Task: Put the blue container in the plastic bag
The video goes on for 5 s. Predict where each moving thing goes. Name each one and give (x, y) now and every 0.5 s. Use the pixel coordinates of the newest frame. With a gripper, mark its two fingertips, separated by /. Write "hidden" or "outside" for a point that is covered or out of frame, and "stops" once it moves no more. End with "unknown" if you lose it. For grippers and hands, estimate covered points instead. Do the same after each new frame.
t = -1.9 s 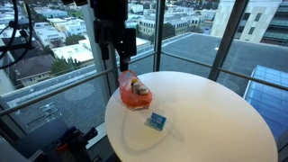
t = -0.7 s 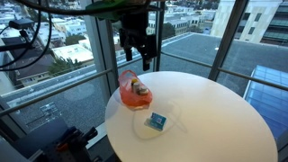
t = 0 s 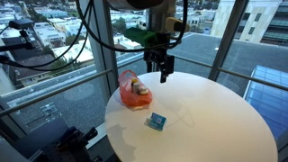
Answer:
blue container: (157, 121) (157, 121) (157, 121) (157, 121) (157, 121) (157, 121) (157, 121) (157, 121) (158, 118) (156, 103) (150, 92)
gripper: (162, 83)/(150, 73) (165, 95)/(157, 85) (166, 97)/(159, 87) (165, 102)/(159, 91) (162, 112)/(157, 101) (157, 118)/(155, 106) (159, 124)/(158, 111) (158, 127)/(158, 115) (159, 125)/(159, 117) (159, 108)/(158, 101) (149, 93)/(147, 87)

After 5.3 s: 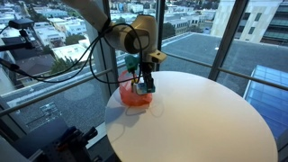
blue container: (146, 89) (145, 89) (141, 85) (136, 81) (133, 79) (133, 79) (132, 80) (130, 88) (125, 93) stops
white bottle: (137, 88) (137, 88) (137, 88) (137, 88) (137, 89) (137, 89) (137, 90) (137, 91) (136, 93) (137, 99) (137, 103)
gripper: (149, 93)/(146, 87) (148, 93)/(146, 87) (144, 88)/(141, 83) (140, 83)/(136, 79) (138, 81)/(133, 78) (138, 80)/(133, 78) (137, 82)/(132, 79) (137, 84)/(131, 80) (137, 90)/(130, 85) (137, 97)/(131, 90) (140, 95)/(133, 88)

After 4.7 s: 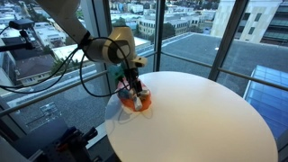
gripper: (139, 96)/(132, 89) (140, 97)/(134, 89) (146, 105)/(140, 96) (150, 109)/(144, 99) (152, 110)/(144, 101) (152, 110)/(145, 101) (152, 108)/(146, 101) (151, 109)/(146, 104) (150, 108)/(148, 106) (151, 107)/(150, 107) (151, 105)/(151, 105)

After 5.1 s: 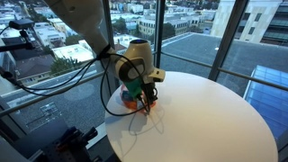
gripper: (151, 104)/(151, 104) (152, 100)/(152, 100) (153, 98)/(152, 98) (154, 92)/(154, 92) (154, 91)/(152, 89) (149, 100)/(142, 92) (150, 107)/(141, 97) (150, 109)/(144, 101) (148, 106)/(147, 104) (149, 103)/(149, 103) (152, 96)/(152, 95)

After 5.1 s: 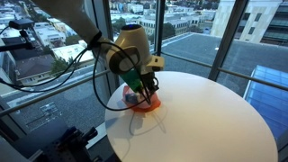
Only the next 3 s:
white bottle: (141, 97) (141, 97) (141, 104) stops
gripper: (152, 94)/(152, 94) (153, 93)/(153, 93) (151, 107)/(150, 105) (153, 110)/(146, 102) (149, 107)/(140, 96) (144, 101)/(134, 90) (140, 91)/(131, 80)

